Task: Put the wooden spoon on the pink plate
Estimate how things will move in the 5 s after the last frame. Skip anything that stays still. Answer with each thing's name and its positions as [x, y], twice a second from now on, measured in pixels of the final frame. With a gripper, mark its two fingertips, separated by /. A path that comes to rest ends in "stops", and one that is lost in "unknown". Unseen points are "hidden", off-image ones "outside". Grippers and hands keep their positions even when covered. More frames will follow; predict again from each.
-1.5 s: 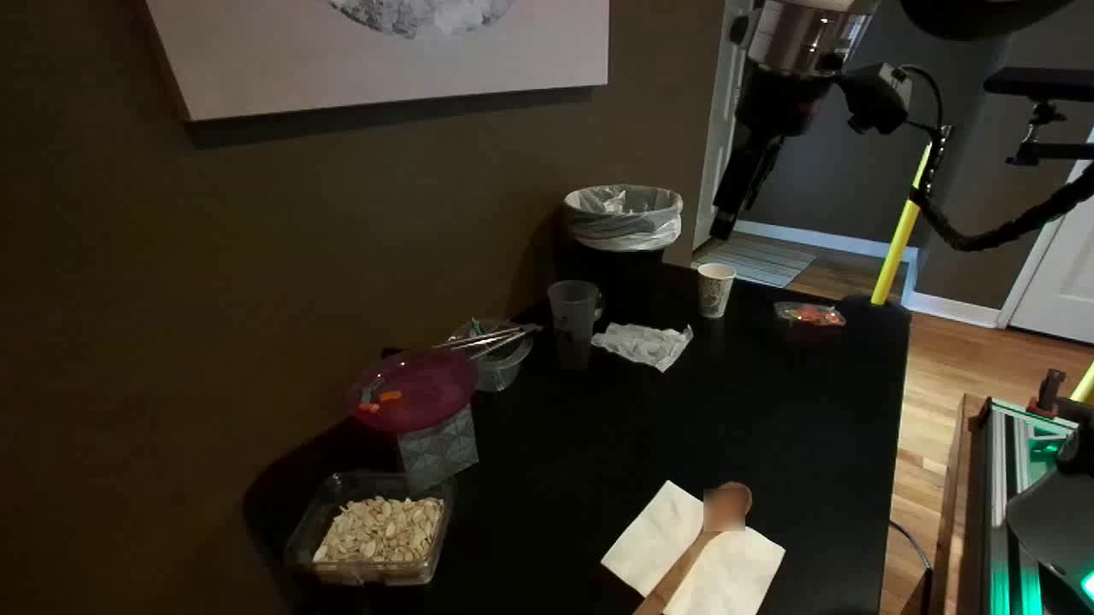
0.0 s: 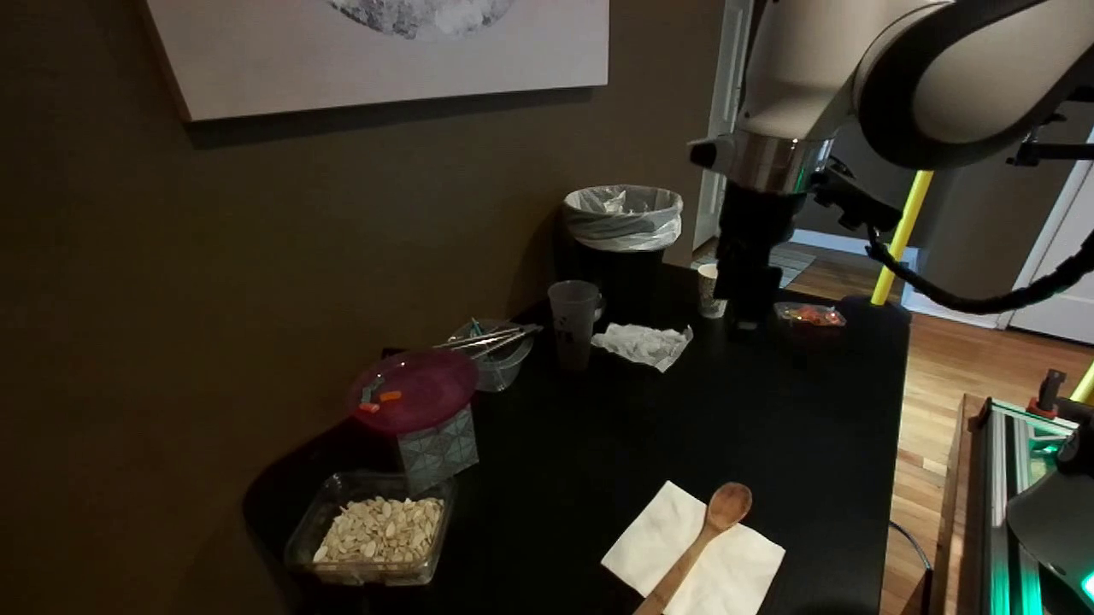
gripper: [720, 299]/[735, 339] [709, 327]/[737, 370] [692, 399]/[741, 441] [695, 417]/[751, 456] [712, 462]/[776, 495] [703, 470]/[770, 504] [690, 512]/[751, 549] [684, 520]/[724, 548] [673, 528]/[703, 550] stops

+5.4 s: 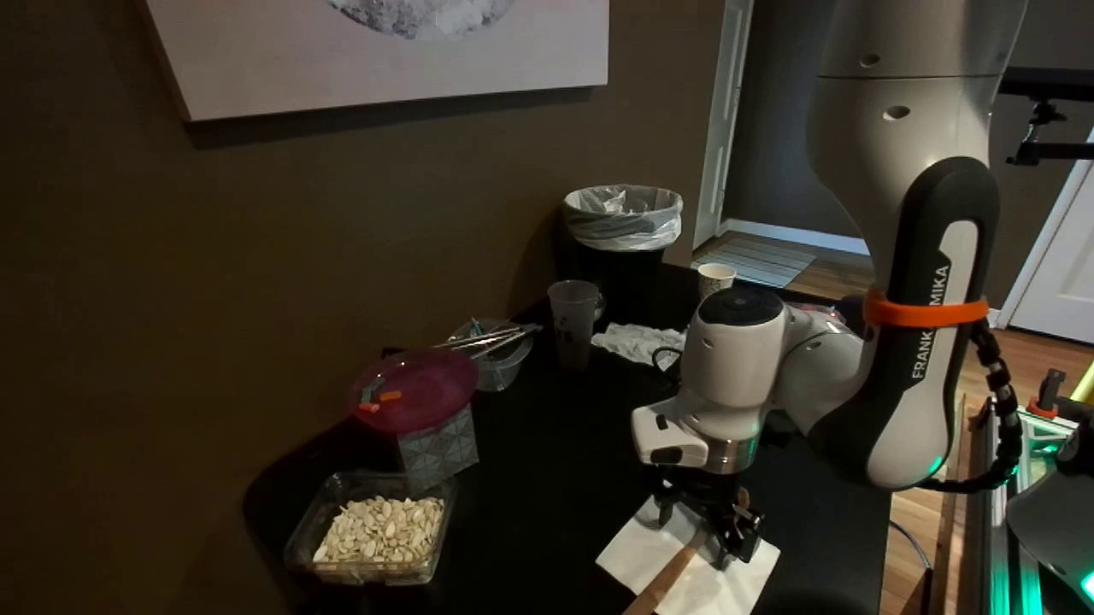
wooden spoon: [673, 569] [673, 569] [669, 569] [664, 569] [632, 566] [590, 509] [534, 443] [444, 363] [403, 335] [399, 344] [388, 344]
gripper: [665, 524]/[717, 561] [672, 531]/[712, 560] [681, 537]/[695, 547] [682, 536]/[692, 542] [673, 523]/[682, 530] [611, 476]/[620, 484] [584, 440]/[592, 448] [474, 318]/[481, 326] [439, 311]/[445, 318] [437, 319]/[445, 325] [413, 314]/[420, 320]

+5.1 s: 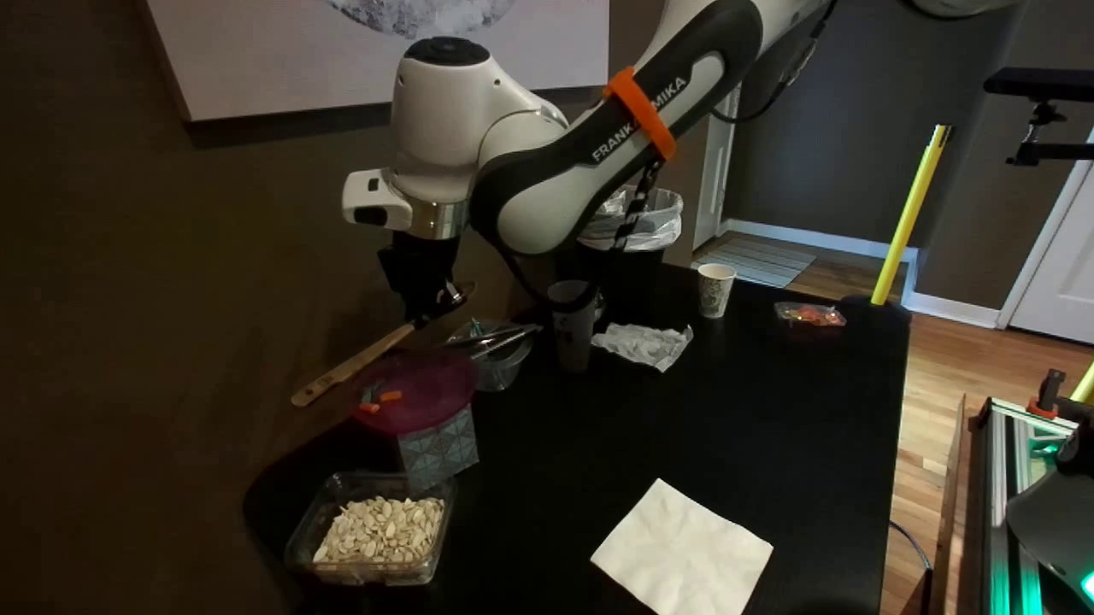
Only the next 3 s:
wooden spoon: [385, 343] [396, 360] [396, 373] [393, 380] [401, 374] stops
gripper: [413, 317]/[420, 322] [417, 328]/[424, 333] [421, 362]/[428, 366] [415, 356]/[421, 361] [426, 351]/[433, 354] [412, 345]/[437, 359] [411, 268]/[463, 286]

